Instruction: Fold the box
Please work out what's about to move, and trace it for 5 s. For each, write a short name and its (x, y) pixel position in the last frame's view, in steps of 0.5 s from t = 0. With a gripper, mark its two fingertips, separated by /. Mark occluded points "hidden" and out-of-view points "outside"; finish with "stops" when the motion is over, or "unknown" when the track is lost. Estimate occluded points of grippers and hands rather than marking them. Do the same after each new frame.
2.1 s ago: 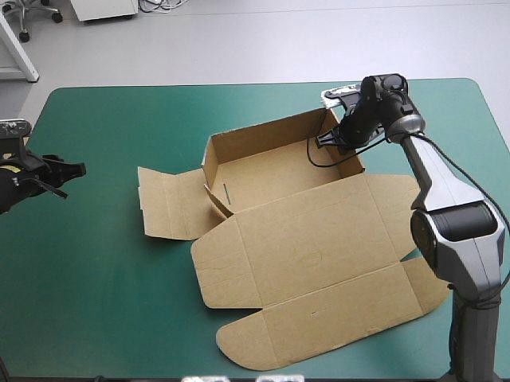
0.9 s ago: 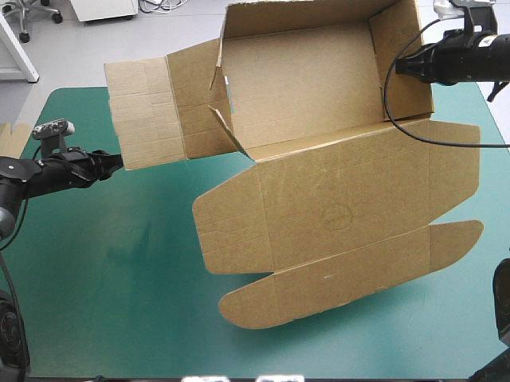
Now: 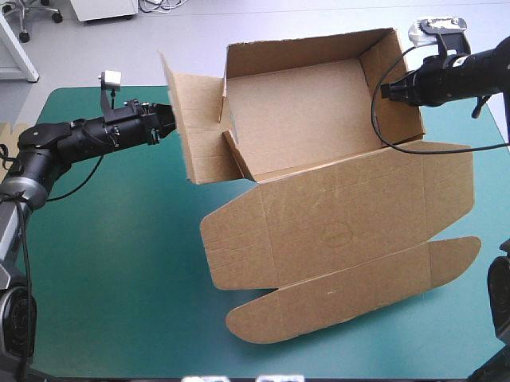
brown cardboard box: (331, 182) (337, 183) (338, 184) (337, 182) (335, 182) (334, 182) (332, 181) (326, 181) (323, 181) (321, 181) (318, 181)
left gripper: (187, 115)/(187, 119) (221, 112)/(221, 117) (241, 108)/(241, 116) (255, 112)/(255, 120) (259, 113)/(257, 120) (242, 102)/(239, 109) (195, 82)/(191, 89) (85, 38)/(82, 47) (98, 69)/(96, 77) (131, 112)/(130, 118) (164, 155)/(164, 159)

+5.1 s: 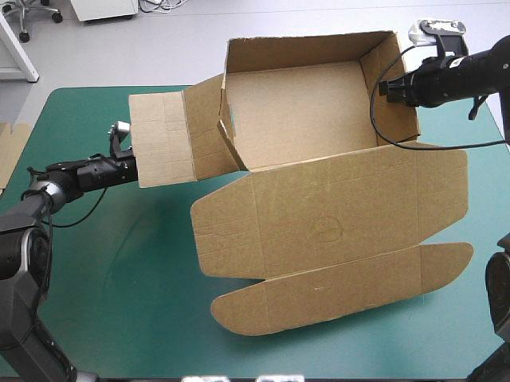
brown cardboard box: (318, 181) (321, 180) (334, 181) (336, 181) (333, 179) (335, 180) (335, 180) (333, 179) (330, 180) (326, 178) (314, 178)
left gripper: (168, 160)/(168, 164) (187, 140)/(187, 144) (234, 112)/(234, 118) (249, 107)/(249, 115) (253, 105)/(253, 113) (259, 106)/(257, 115) (262, 108)/(260, 116) (263, 106)/(260, 114) (270, 108)/(267, 115) (240, 104)/(237, 112) (134, 74)/(132, 83)

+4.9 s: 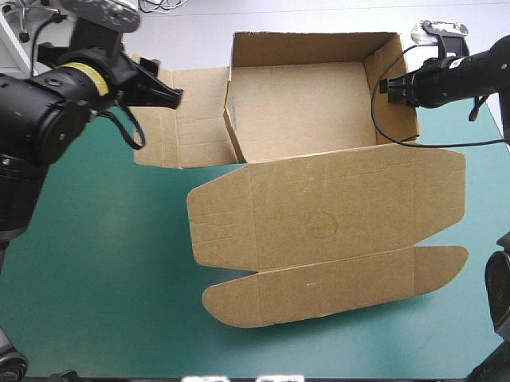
brown cardboard box: (315, 177) (310, 181) (305, 179) (309, 179) (313, 179) (317, 177) (320, 177) (316, 183) (302, 191) (282, 192) (271, 195)
left gripper: (158, 63)/(155, 72) (66, 108)/(66, 114) (116, 141)/(116, 146) (148, 131)/(148, 135) (179, 120)/(179, 125) (209, 94)/(209, 99) (229, 77)/(229, 83) (230, 82)/(230, 88) (228, 93)/(228, 100) (223, 108)/(222, 115) (217, 119)/(215, 126)
right gripper: (390, 102)/(396, 100) (382, 103)/(388, 103) (379, 103)/(386, 102) (381, 103)/(387, 102) (383, 103)/(389, 103) (383, 104)/(390, 103) (383, 104)/(390, 103) (378, 108)/(385, 107) (360, 114)/(367, 114) (342, 121)/(348, 120) (332, 127)/(338, 126)

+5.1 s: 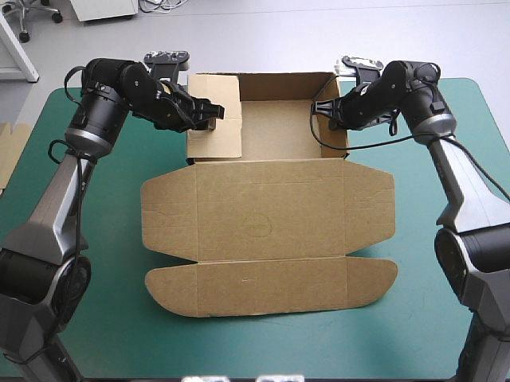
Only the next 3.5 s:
brown cardboard box: (269, 197) (273, 201) (263, 206) (268, 217) (270, 221) stops
left gripper: (215, 122)/(214, 128) (220, 134)/(215, 139) (205, 137)/(197, 141) (209, 148)/(199, 149) (214, 152)/(204, 153) (217, 155)/(208, 155) (218, 156)/(207, 156) (217, 151)/(199, 151)
right gripper: (330, 128)/(336, 128) (331, 131)/(337, 130) (327, 140)/(333, 140) (328, 151)/(335, 151) (330, 155)/(336, 154) (331, 157)/(337, 156) (331, 157)/(337, 156) (324, 153)/(345, 151)

